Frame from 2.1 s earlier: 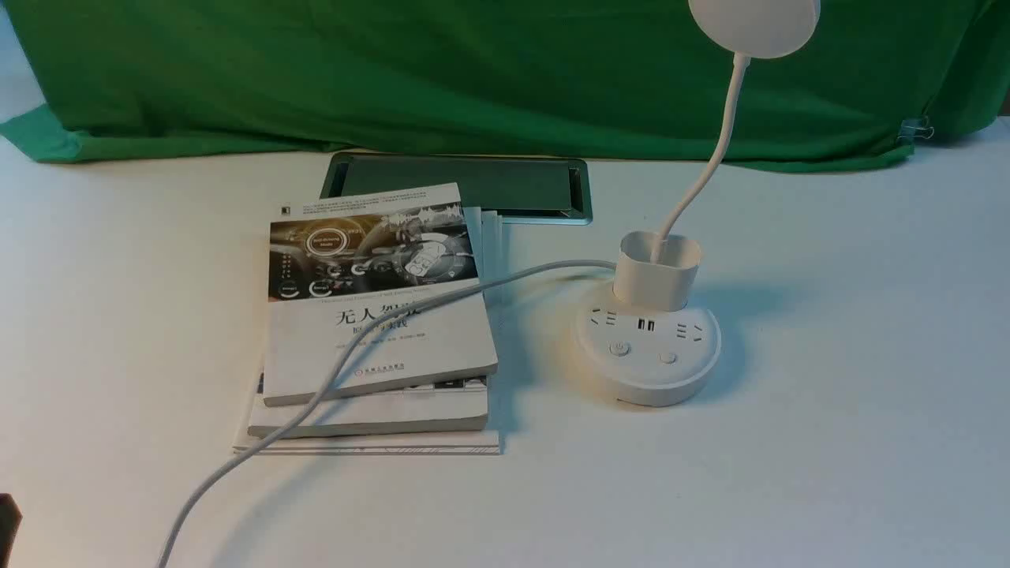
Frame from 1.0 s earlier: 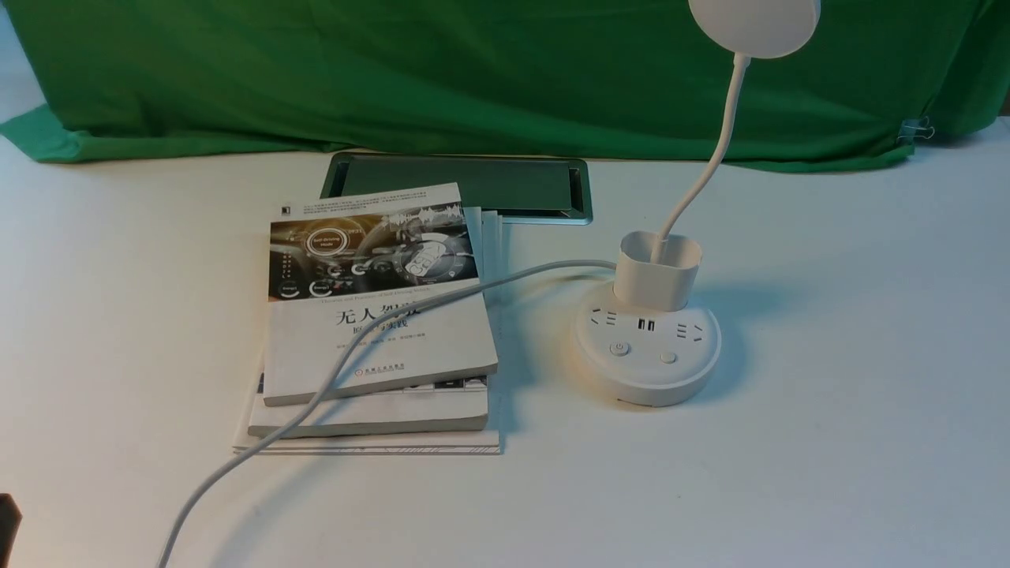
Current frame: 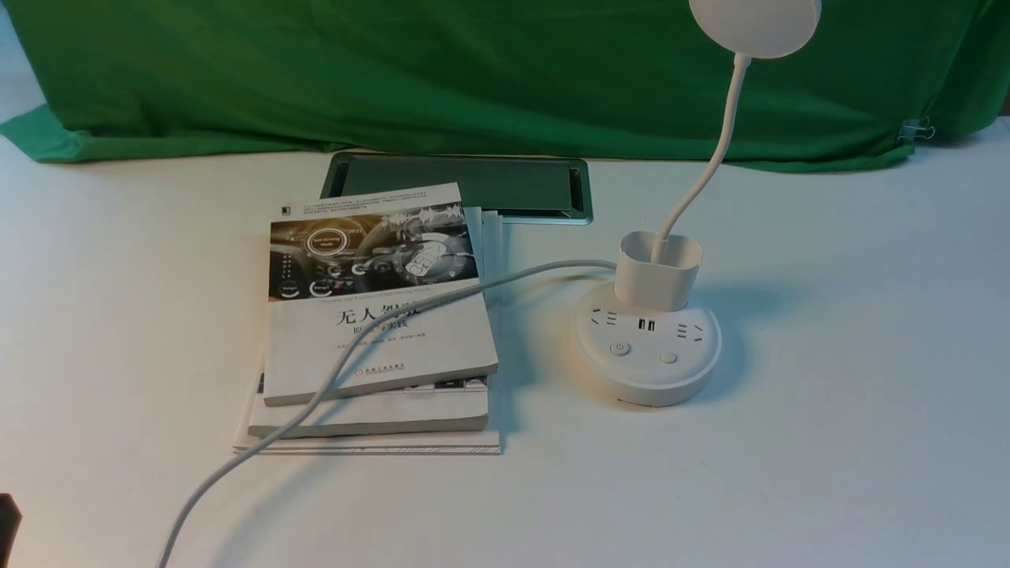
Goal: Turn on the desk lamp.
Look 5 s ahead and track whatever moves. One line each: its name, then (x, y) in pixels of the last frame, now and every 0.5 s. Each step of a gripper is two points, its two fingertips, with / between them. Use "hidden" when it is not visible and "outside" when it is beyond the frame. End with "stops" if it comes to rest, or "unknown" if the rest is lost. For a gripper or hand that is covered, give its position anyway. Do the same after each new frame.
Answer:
robot's right gripper: outside outside outside (833, 322)/(836, 319) (736, 337)/(738, 335) (699, 339)/(702, 337) (683, 346)/(687, 343) (670, 348)/(673, 345) (667, 334)/(670, 331) (661, 342)/(664, 340) (660, 357)/(663, 355)

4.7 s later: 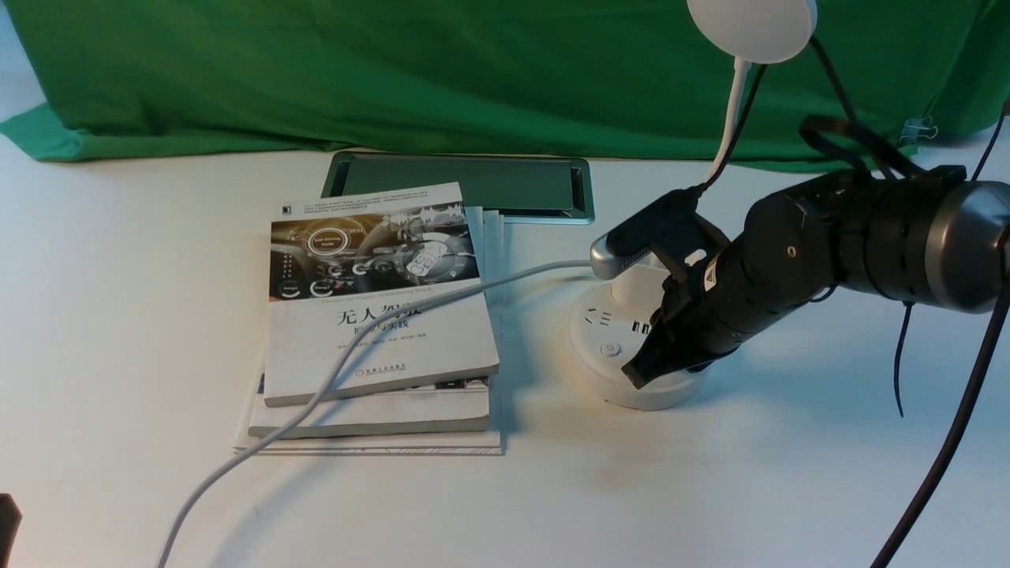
robot's right gripper: (662, 348)/(665, 345) (654, 362)/(657, 359) (663, 352)/(667, 350) (785, 365)/(792, 361) outside outside outside outside outside stops

